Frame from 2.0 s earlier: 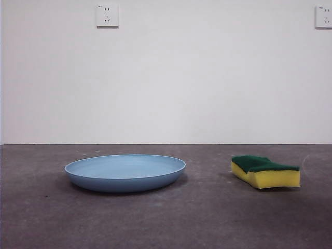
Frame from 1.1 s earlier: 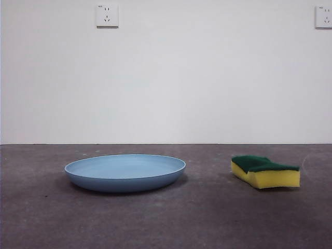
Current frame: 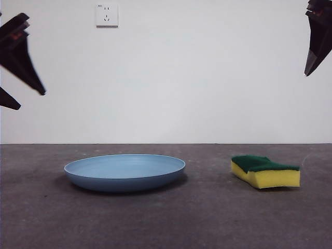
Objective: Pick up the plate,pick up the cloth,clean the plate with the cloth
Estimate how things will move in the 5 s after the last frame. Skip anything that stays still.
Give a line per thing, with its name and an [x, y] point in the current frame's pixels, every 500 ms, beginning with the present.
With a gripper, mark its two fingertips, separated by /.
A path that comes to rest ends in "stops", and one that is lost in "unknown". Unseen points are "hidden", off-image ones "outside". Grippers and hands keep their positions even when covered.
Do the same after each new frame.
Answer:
blue plate: [125, 173] [125, 173] [125, 173] [128, 167] [129, 101] [128, 89] [131, 97] [175, 100] [187, 96] [195, 83] [205, 76]
yellow and green sponge: [265, 172] [265, 172] [265, 172] [265, 172] [265, 172] [267, 172] [253, 148] [203, 70] [193, 99] [216, 78] [182, 73]
left gripper: [44, 94]/[20, 107] [85, 123]/[53, 138] [95, 163]/[64, 173] [91, 158]/[81, 160] [93, 91]/[87, 91] [93, 78]/[87, 78] [96, 82]/[91, 81] [135, 83]/[130, 83] [145, 79]/[139, 78] [149, 72]/[143, 73] [157, 66]/[151, 67]
right gripper: [306, 76]/[331, 86] [303, 74]/[331, 84] [303, 74]/[331, 84] [293, 75]/[326, 85] [254, 121]/[284, 125] [250, 170]/[274, 168] [248, 142]/[255, 141] [199, 63]/[207, 63] [186, 89]/[195, 89] [210, 73]/[218, 72] [178, 67]/[186, 67]

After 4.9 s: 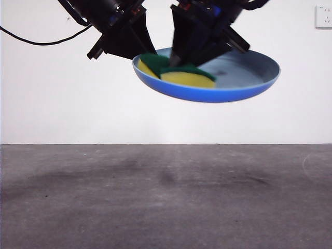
blue plate: [206, 75] [201, 80] [163, 103] [118, 153] [115, 171] stops
yellow and green sponge: [176, 73] [206, 73] [213, 37] hidden hidden [271, 3] [267, 114] [266, 162] [267, 173] stops
left gripper: [158, 64]/[152, 65] [153, 70]/[146, 71] [124, 86]/[119, 86] [86, 137]/[81, 136] [81, 173]/[66, 169] [97, 119]/[67, 121] outside outside outside outside outside
right gripper: [172, 66]/[179, 66] [202, 70]/[210, 69] [209, 31]/[216, 30] outside outside outside [261, 149]/[268, 147] [253, 152]/[273, 150] [252, 117]/[276, 117] [260, 25]/[265, 24] outside

